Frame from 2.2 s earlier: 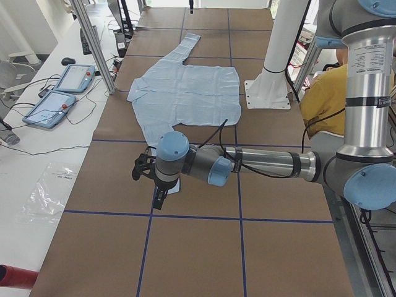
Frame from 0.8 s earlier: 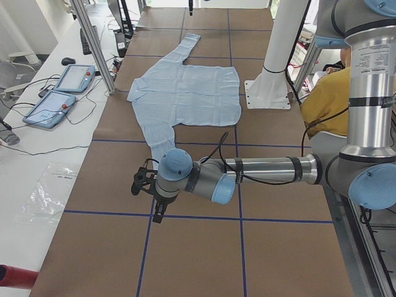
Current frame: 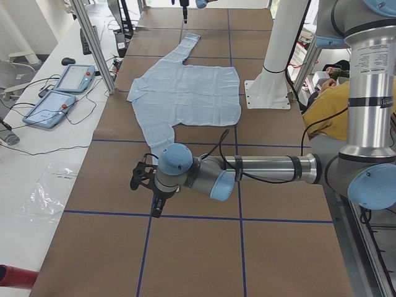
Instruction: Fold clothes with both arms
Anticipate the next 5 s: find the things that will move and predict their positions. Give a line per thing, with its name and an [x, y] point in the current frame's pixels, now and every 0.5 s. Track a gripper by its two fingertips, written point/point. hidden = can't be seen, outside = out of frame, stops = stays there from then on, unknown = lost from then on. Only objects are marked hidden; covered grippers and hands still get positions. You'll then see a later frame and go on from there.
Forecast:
robot's right gripper: [186, 24]/[186, 20] [186, 30]/[185, 25] [188, 32]/[188, 28] [189, 34]/[188, 30] stops

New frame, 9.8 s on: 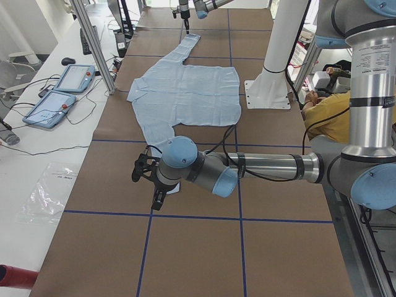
robot's left gripper: [155, 204]/[163, 182] [156, 203]/[163, 181] [156, 202]/[163, 180] [156, 201]/[163, 179] [156, 201]/[163, 179] [157, 202]/[164, 180] [157, 202]/[164, 179] [157, 202]/[164, 180] [157, 201]/[164, 178] [156, 197]/[164, 175] [153, 193]/[162, 171]
robot's right gripper: [188, 34]/[188, 34] [188, 35]/[188, 35] [188, 35]/[188, 34] [189, 35]/[188, 32] [189, 35]/[188, 32] [190, 37]/[189, 34] [190, 36]/[190, 35] [189, 36]/[189, 36] [186, 35]/[186, 35] [185, 44]/[185, 44] [175, 65]/[175, 65]

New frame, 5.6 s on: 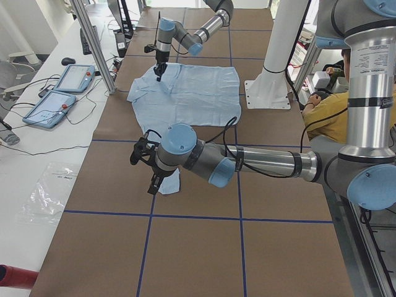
robot's left gripper: [152, 188]/[161, 167] [152, 188]/[161, 167] [156, 192]/[163, 171] [158, 197]/[164, 177] [154, 197]/[160, 181] [155, 196]/[160, 183] [160, 197]/[164, 185] [163, 194]/[165, 188] [163, 168]/[163, 167] [164, 118]/[164, 117] [168, 77]/[168, 76]
robot's right gripper: [159, 81]/[159, 81] [159, 89]/[159, 89] [160, 96]/[164, 94] [161, 95]/[169, 91] [165, 88]/[171, 85] [166, 88]/[171, 84] [166, 88]/[171, 84] [166, 88]/[171, 84] [165, 80]/[170, 77] [165, 57]/[169, 55] [168, 42]/[171, 39]

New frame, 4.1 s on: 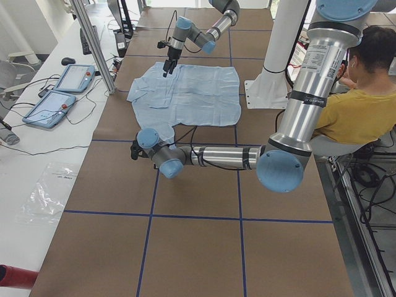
robot's left gripper: [162, 161]/[162, 161] [165, 111]/[165, 111] [168, 73]/[168, 73] [172, 61]/[171, 56] [176, 65]/[173, 51] [175, 76]/[174, 63] [170, 85]/[169, 71] [170, 85]/[169, 71] [170, 87]/[170, 73] [183, 97]/[180, 83] [216, 111]/[213, 99]
robot's right gripper: [165, 78]/[170, 75] [165, 54]/[169, 51] [168, 42]/[171, 39] [170, 42]/[174, 39] [180, 54]/[183, 50] [211, 65]/[214, 62] [229, 70]/[233, 65] [230, 71]/[234, 67] [232, 70]/[233, 69] [233, 68]/[233, 68] [232, 67]/[232, 67]

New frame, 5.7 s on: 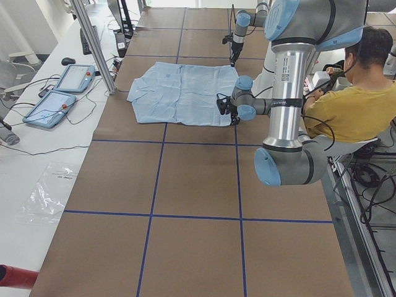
light blue long-sleeved shirt: [184, 94] [184, 94] [184, 94] [184, 94] [185, 92] [184, 90] [179, 92] [173, 92] [168, 92] [164, 92] [163, 92]
robot's left gripper: [231, 125]/[227, 115] [232, 126]/[228, 116] [234, 127]/[230, 118] [234, 125]/[232, 122] [235, 119]/[235, 119] [238, 101]/[238, 101] [211, 95]/[211, 95] [170, 102]/[170, 102] [146, 110]/[146, 110] [135, 113]/[135, 113] [134, 115]/[134, 112]
robot's right gripper: [232, 67]/[232, 67] [232, 67]/[232, 67] [233, 68]/[233, 68] [233, 68]/[233, 68] [232, 67]/[233, 67] [233, 54]/[233, 54] [213, 46]/[213, 46] [185, 43]/[185, 43] [165, 52]/[165, 52] [162, 57]/[162, 57] [161, 58]/[161, 58]

